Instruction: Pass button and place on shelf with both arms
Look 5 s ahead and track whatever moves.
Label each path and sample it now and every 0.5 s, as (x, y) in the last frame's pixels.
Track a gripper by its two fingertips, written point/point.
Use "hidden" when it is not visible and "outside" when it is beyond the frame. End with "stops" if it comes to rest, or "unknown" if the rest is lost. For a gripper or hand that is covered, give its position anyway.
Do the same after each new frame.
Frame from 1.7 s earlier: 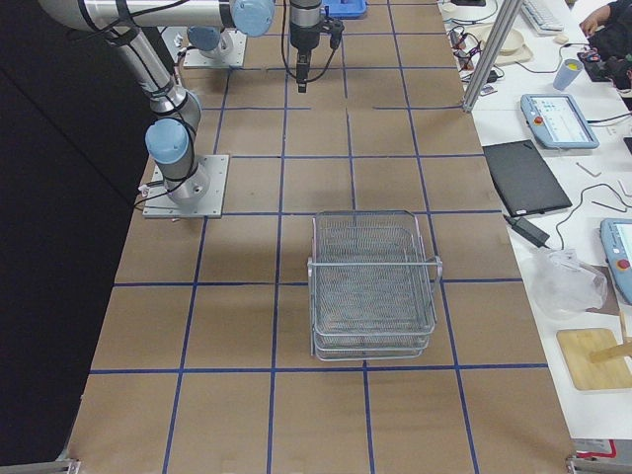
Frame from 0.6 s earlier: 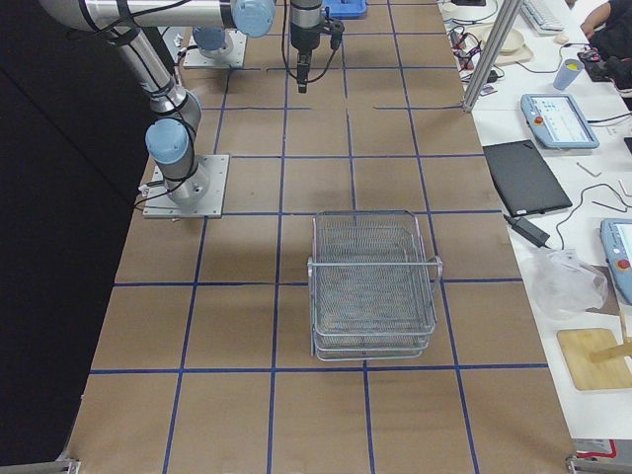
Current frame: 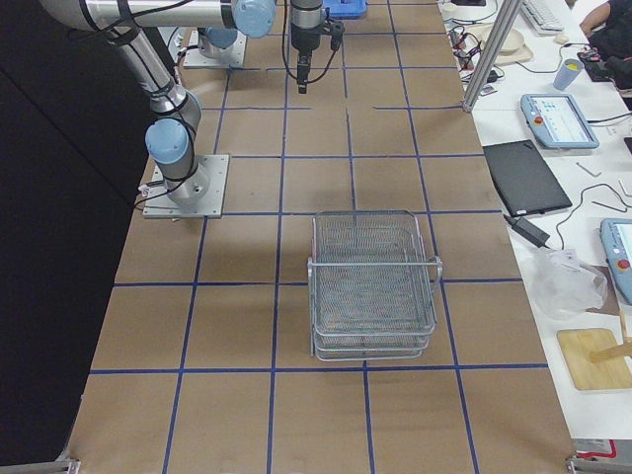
robot's left gripper: outside outside outside outside outside outside outside outside (346, 2)/outside (336, 5)/outside (333, 7)/outside
robot's right gripper: (307, 74)/(303, 93) (306, 75)/(302, 94) (306, 75)/(302, 94) (306, 77)/(303, 96) (307, 77)/(303, 96) (307, 79)/(303, 97) (317, 79)/(306, 99) (336, 51)/(317, 73) (357, 37)/(330, 49) (366, 33)/(336, 37) (367, 27)/(338, 28)

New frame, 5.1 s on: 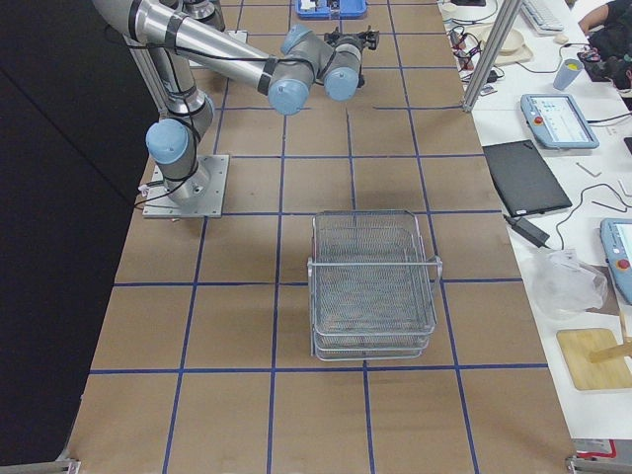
robot's right gripper: (365, 26)/(336, 27) (357, 26)/(329, 24) (352, 21)/(324, 18) (347, 18)/(319, 15) (343, 18)/(314, 16) (339, 18)/(311, 16) stops

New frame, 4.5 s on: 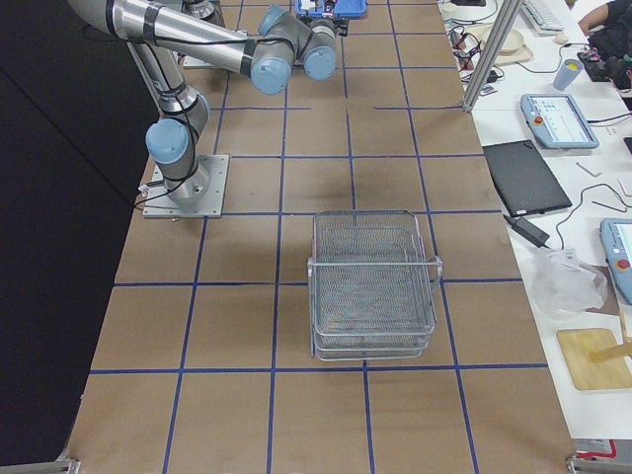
robot's left gripper: (330, 10)/outside (330, 10)/outside (330, 10)/outside (330, 10)/outside (330, 10)/outside (330, 9)/outside (330, 9)/outside (330, 9)/outside (331, 9)/outside (336, 7)/outside (351, 8)/outside
robot's right gripper: (338, 17)/(310, 14) (337, 17)/(308, 13) (335, 16)/(307, 12) (331, 15)/(303, 12) (331, 15)/(303, 11) (330, 13)/(307, 10) (329, 8)/(315, 6) (329, 6)/(318, 5) (332, 6)/(320, 4) (339, 14)/(327, 13) (343, 34)/(331, 38)

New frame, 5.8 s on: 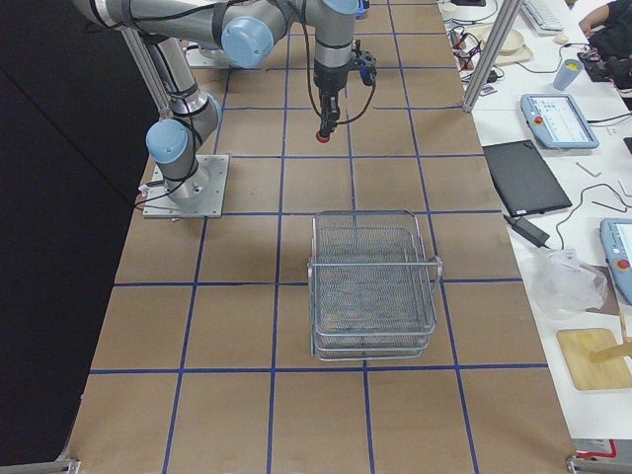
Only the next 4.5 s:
red and blue push button: (324, 132) (341, 171) (357, 204) (368, 226) (369, 229) stops
robot's left gripper: (359, 7)/(367, 7) outside/(364, 3) outside outside outside stops
robot's right gripper: (325, 118)/(326, 127) (346, 171)/(352, 179) (362, 205)/(366, 214) (368, 217)/(371, 227) (372, 221)/(374, 231) (369, 222)/(371, 235) (354, 205)/(357, 231) (330, 150)/(327, 176) (321, 89)/(318, 111) (308, 59)/(305, 78)

